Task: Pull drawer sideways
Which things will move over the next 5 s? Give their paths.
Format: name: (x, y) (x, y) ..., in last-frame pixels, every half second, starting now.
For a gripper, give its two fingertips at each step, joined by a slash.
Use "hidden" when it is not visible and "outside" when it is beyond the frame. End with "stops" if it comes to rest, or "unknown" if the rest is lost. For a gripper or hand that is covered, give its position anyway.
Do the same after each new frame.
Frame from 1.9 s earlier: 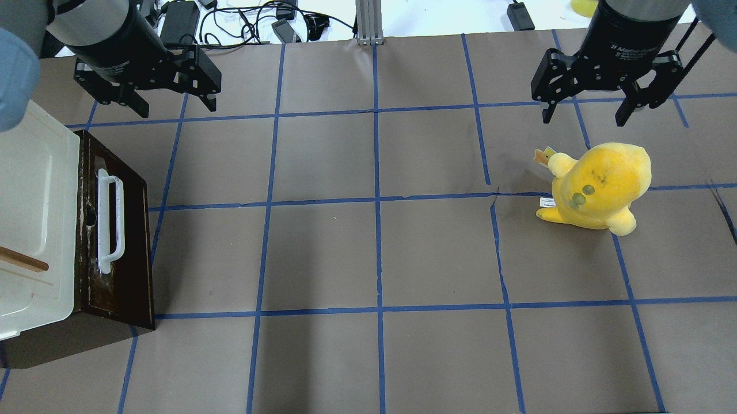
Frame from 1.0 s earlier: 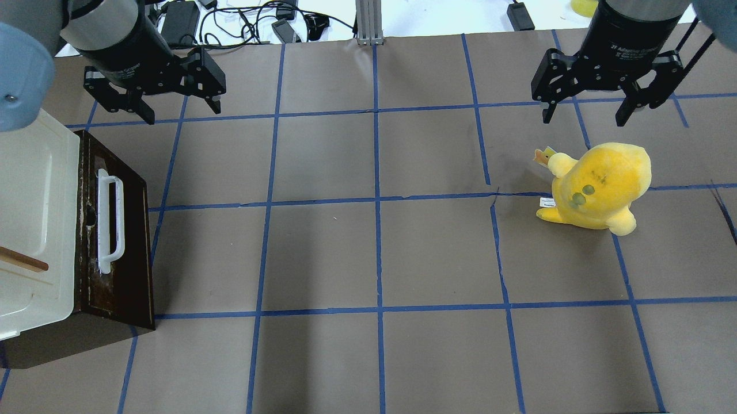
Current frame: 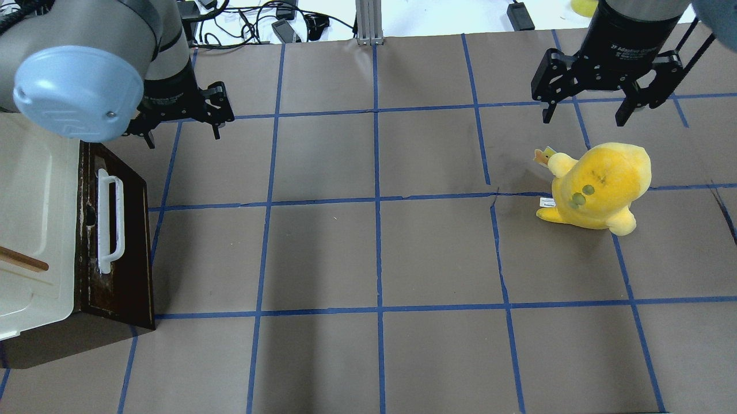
robot's left gripper: (155, 145)/(214, 136) (125, 179)/(182, 184) (115, 189)/(166, 203) (112, 187)/(158, 210) (104, 193)/(149, 216) (89, 181)/(133, 206) (97, 186)/(140, 209) (101, 191)/(136, 210) (98, 192)/(133, 210) (100, 198)/(130, 214) (102, 201)/(125, 212)

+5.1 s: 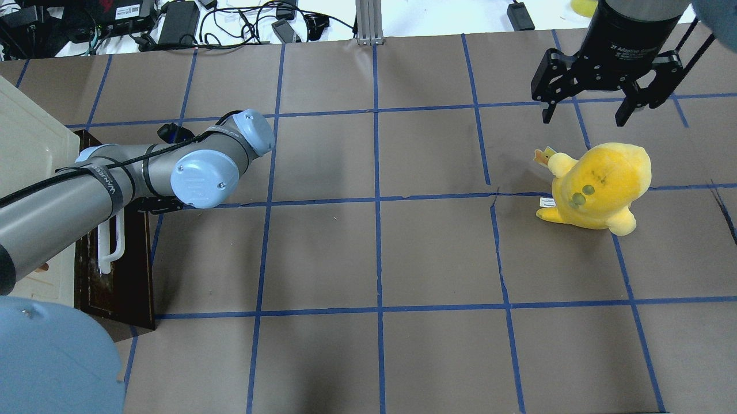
dark wooden drawer with white handle: (85, 228) (85, 228) (85, 227) (85, 227) (85, 224) (87, 223) (95, 221) (102, 220) (108, 220) (114, 219) (120, 219)
robot's left gripper: (103, 201)/(124, 212) (105, 203)/(122, 211) (109, 204)/(119, 209) (108, 202)/(118, 207) (109, 199)/(119, 204) (112, 197)/(122, 201) (121, 194)/(130, 199) (129, 191)/(138, 196) (138, 187)/(148, 192) (150, 184)/(159, 188) (155, 182)/(164, 186)

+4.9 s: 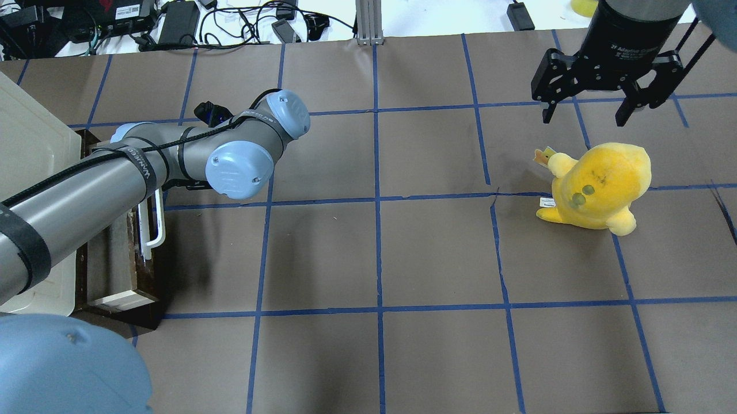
robot's left gripper: (154, 182)/(163, 187) (158, 177)/(165, 180) (168, 172)/(169, 172) (201, 142)/(205, 143) (178, 118)/(216, 118) (142, 102)/(200, 96) (140, 111)/(196, 101) (139, 117)/(198, 104) (145, 130)/(206, 117) stops

